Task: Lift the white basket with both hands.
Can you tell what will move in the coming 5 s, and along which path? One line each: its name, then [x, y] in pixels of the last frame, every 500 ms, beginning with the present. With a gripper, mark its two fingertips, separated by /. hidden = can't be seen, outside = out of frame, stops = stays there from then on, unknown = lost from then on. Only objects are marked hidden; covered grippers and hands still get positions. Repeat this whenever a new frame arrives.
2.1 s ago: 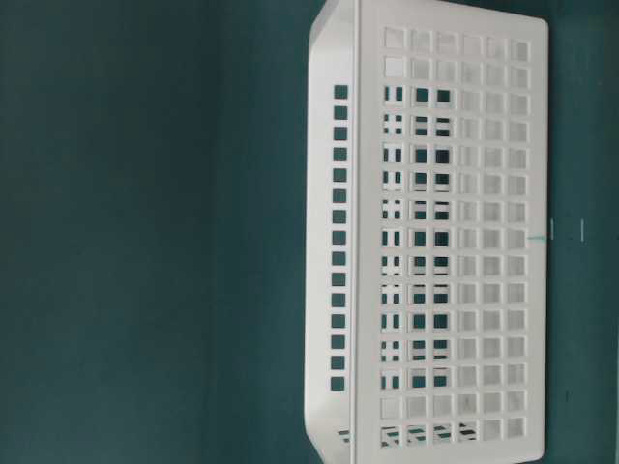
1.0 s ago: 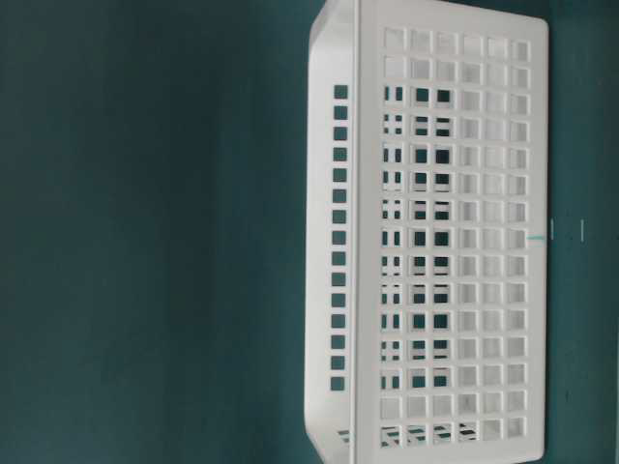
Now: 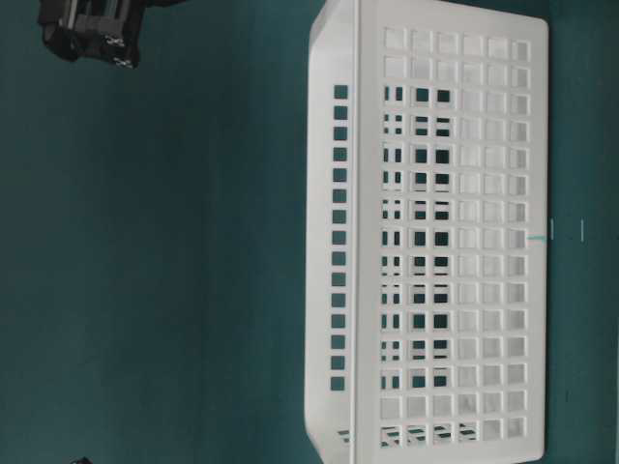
white plastic basket: [426, 232] [426, 232] [426, 232] [426, 232] [426, 232] [426, 232] [426, 232] [426, 232] [425, 232] [418, 232] [403, 231]
left gripper: outside outside [236, 450]/[237, 455] [270, 424]/[271, 427] [325, 405]/[325, 409] [381, 386]/[380, 390] [396, 394]/[393, 398] [405, 422]/[394, 430] [409, 434]/[396, 445] [402, 435]/[389, 446] [386, 433]/[373, 445]
right gripper: [266, 0]/[265, 0] [281, 1]/[280, 0] [303, 15]/[303, 11] [317, 64]/[317, 59] [355, 76]/[354, 72] [392, 88]/[392, 84] [409, 80]/[406, 76] [423, 54]/[412, 49] [426, 43]/[413, 35] [419, 42]/[405, 35] [404, 39]/[390, 32]

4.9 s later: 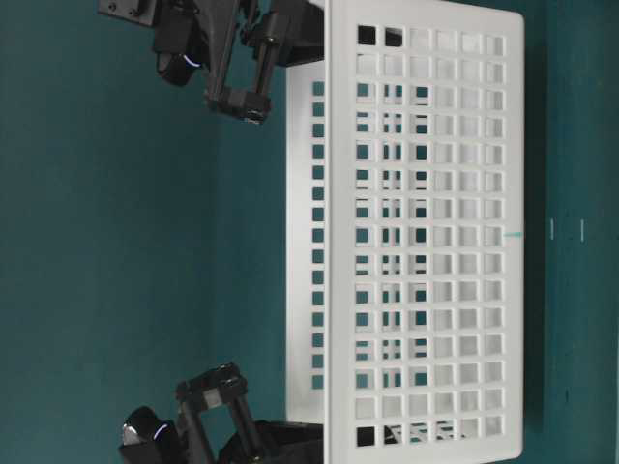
white plastic basket: [405, 230] [396, 234] [410, 231] [440, 233] [456, 234] [472, 234] [488, 235] [501, 238] [514, 241] [521, 243] [524, 244]
left gripper: [389, 432]/[375, 444] [375, 437]/[363, 448] [392, 448]/[378, 458] [416, 462]/[400, 462] [433, 462]/[417, 462] [451, 462]/[433, 462] [469, 462]/[449, 462] [484, 462]/[464, 462] [500, 462]/[479, 462] [502, 462]/[492, 462] [451, 462]/[448, 462]
right gripper: [405, 38]/[392, 31] [398, 42]/[384, 34] [410, 26]/[396, 21] [443, 0]/[425, 0] [458, 0]/[440, 0] [473, 0]/[454, 0] [488, 0]/[468, 0] [505, 0]/[484, 0] [522, 0]/[501, 0] [525, 11]/[514, 10] [472, 15]/[468, 11]

